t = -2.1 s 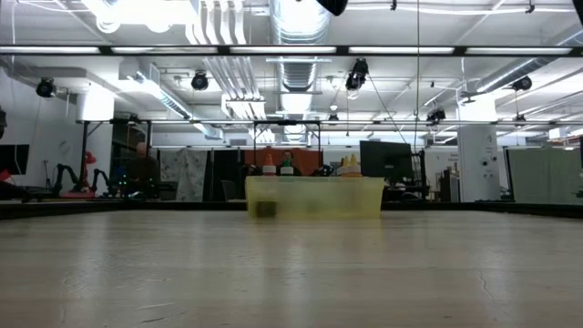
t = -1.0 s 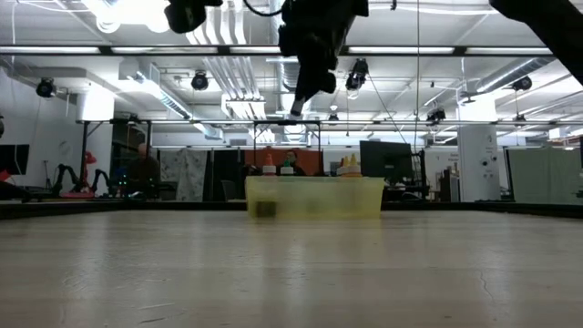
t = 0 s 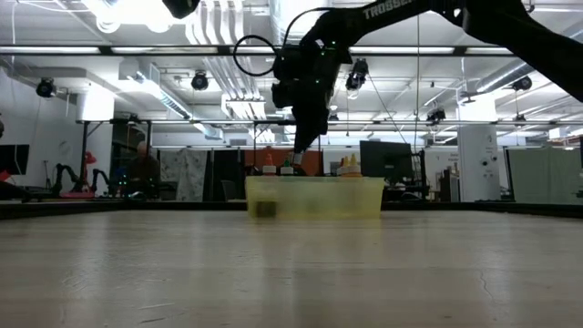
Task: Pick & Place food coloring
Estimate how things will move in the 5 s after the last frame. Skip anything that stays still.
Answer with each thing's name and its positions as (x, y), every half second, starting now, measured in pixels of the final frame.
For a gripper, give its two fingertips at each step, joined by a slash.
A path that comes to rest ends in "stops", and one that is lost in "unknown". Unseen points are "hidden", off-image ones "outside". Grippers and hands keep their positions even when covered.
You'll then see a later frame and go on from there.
small food coloring bottle: (299, 157) (298, 171) (298, 186) (299, 196) (299, 200) (299, 202) (299, 202) hidden hidden hidden hidden
robot's right gripper: (297, 150)/(298, 152) (293, 163)/(294, 164) (295, 185)/(296, 186) (296, 194)/(297, 194) (297, 199)/(298, 199) (297, 199)/(298, 200) (296, 193)/(299, 193) (284, 147)/(286, 149) (279, 115)/(279, 115) (292, 20)/(292, 20) outside

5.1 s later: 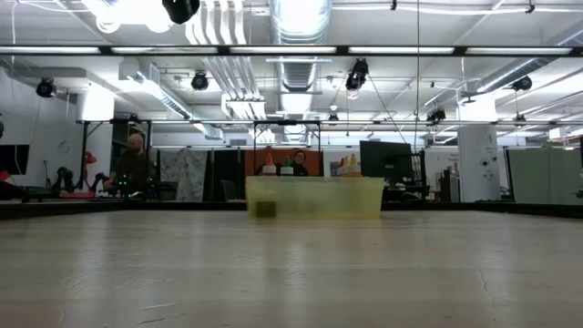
robot's left gripper: outside outside outside (207, 6)/(207, 6) (198, 26)/(198, 26) (181, 64)/(181, 64) (176, 85)/(176, 85) (170, 91)/(170, 91) (167, 98)/(167, 98) (165, 111)/(165, 111) (166, 105)/(166, 105)
robot's right gripper: outside outside outside (431, 18)/(431, 18) (432, 40)/(432, 40) (435, 50)/(435, 50) (437, 71)/(437, 71) (437, 65)/(437, 65) (439, 75)/(439, 75) (438, 89)/(438, 89) (436, 79)/(436, 79)

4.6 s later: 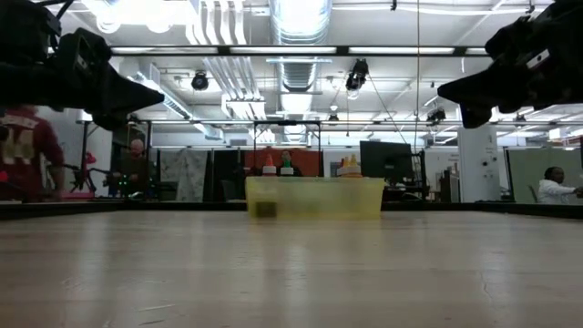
robot's right gripper: (437, 92)/(437, 92) (436, 81)/(436, 81) (436, 86)/(436, 86) (436, 75)/(436, 75) (436, 74)/(436, 74) (436, 79)/(436, 79) stops

